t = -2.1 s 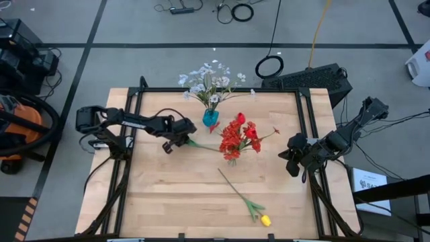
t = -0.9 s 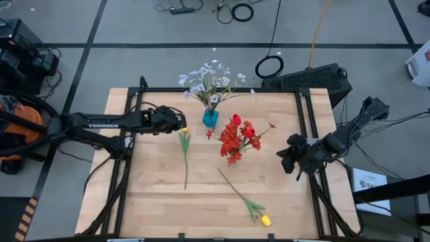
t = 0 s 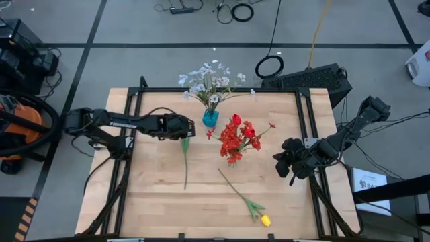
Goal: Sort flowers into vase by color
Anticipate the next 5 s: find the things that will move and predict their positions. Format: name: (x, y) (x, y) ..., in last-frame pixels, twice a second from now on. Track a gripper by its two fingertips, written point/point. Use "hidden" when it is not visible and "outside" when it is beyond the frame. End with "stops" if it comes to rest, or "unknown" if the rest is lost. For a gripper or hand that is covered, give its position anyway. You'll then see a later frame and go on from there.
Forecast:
yellow tulip: (185, 153) (185, 153) (178, 150) (171, 147) (173, 105) (197, 110) (200, 101) (205, 96) (207, 99) (206, 101) (206, 105)
robot's left gripper: (184, 134)/(186, 134) (183, 136)/(186, 136) (181, 138)/(182, 138) (172, 125)/(172, 125) (173, 91)/(173, 91) (199, 105)/(199, 105) (199, 88)/(199, 88) (207, 89)/(207, 89) (209, 95)/(210, 97) (207, 94)/(209, 100) (189, 101)/(192, 107)

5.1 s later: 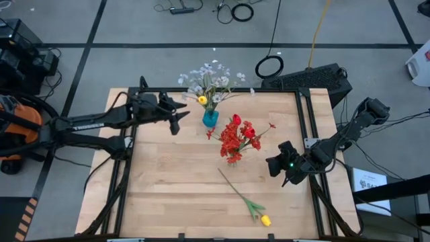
yellow tulip: (206, 106) (217, 112) stops
yellow tulip: (247, 201) (247, 201) (247, 201) (247, 201) (247, 201) (247, 201) (250, 195) (254, 188) (253, 184) (247, 186) (245, 188)
robot's left gripper: (187, 105)/(190, 111) (181, 119)/(183, 125) (179, 124)/(181, 129) (172, 132)/(174, 138) (171, 137)/(173, 142) (172, 139)/(173, 145) (172, 140)/(173, 146) (172, 139)/(173, 145) (176, 138)/(177, 143) stops
robot's right gripper: (266, 160)/(266, 160) (266, 173)/(266, 173) (265, 183)/(265, 183) (254, 194)/(254, 194) (248, 206)/(252, 203) (246, 210)/(253, 202) (252, 212)/(253, 208) (269, 192)/(269, 192) (260, 179)/(259, 178) (258, 179)/(255, 175) (256, 181)/(262, 180)

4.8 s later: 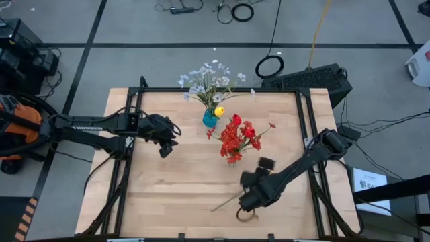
yellow tulip: (245, 188) (245, 188) (245, 188) (245, 188) (247, 188) (257, 184) (257, 173) (242, 155) (227, 136) (195, 130) (168, 128)
robot's left gripper: (176, 138)/(178, 143) (176, 138)/(178, 144) (175, 139)/(177, 144) (175, 139)/(177, 144) (175, 139)/(176, 144) (175, 139)/(176, 145) (177, 140)/(178, 145) (183, 139)/(184, 144) (189, 136)/(188, 141) (174, 129)/(172, 137) (169, 133)/(165, 141)
robot's right gripper: (257, 179)/(258, 173) (243, 186)/(250, 187) (242, 189)/(248, 191) (242, 188)/(248, 190) (244, 193)/(246, 193) (254, 192)/(254, 192) (264, 171)/(264, 171) (262, 142)/(262, 142) (230, 146)/(230, 146) (197, 139)/(197, 139) (173, 137)/(173, 137)

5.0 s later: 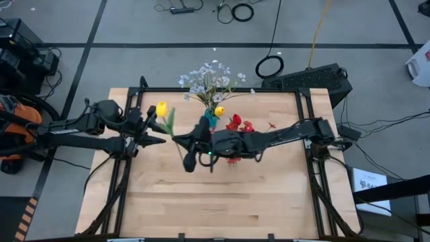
yellow tulip: (169, 128) (164, 129) (164, 129) (165, 125) (166, 121) (176, 112) (189, 103) (203, 93) (207, 92) (206, 96) (205, 100)
robot's left gripper: (169, 133)/(165, 141) (169, 134)/(165, 142) (177, 132)/(174, 139) (174, 134)/(174, 135) (175, 127)/(175, 128) (187, 117)/(187, 117) (202, 100)/(202, 100) (208, 93)/(208, 93) (211, 97)/(212, 99) (209, 106)/(209, 107) (210, 101)/(211, 107)
robot's right gripper: (174, 137)/(174, 137) (169, 136)/(169, 136) (169, 134)/(169, 134) (170, 135)/(170, 135) (186, 126)/(188, 122) (248, 120)/(251, 118) (269, 142)/(270, 142) (262, 162)/(262, 162) (258, 166)/(258, 166) stops

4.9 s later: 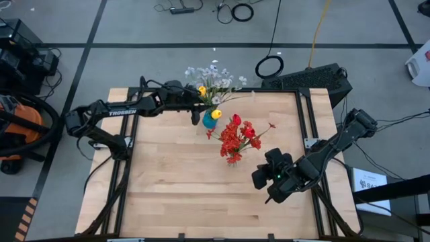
yellow tulip: (206, 99) (200, 105) stops
robot's left gripper: (210, 101)/(211, 107) (199, 104)/(200, 109) (184, 110)/(185, 115) (186, 132)/(186, 136) (181, 145)/(181, 145) (172, 146)/(172, 146) (166, 149)/(166, 149) stops
robot's right gripper: (258, 166)/(258, 166) (259, 168)/(260, 168) (265, 168)/(265, 168) (261, 171)/(261, 171) (260, 173)/(260, 173) (258, 174)/(258, 174) (256, 175)/(256, 175) (255, 175)/(255, 175) (254, 175)/(254, 175) (260, 160)/(260, 160) (265, 151)/(265, 151)

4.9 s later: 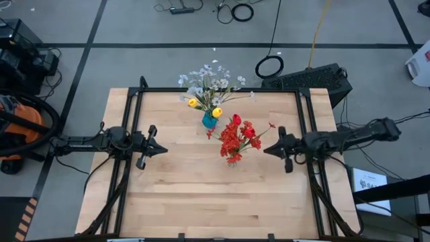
robot's right gripper: (263, 151)/(263, 151) (271, 145)/(271, 145) stops

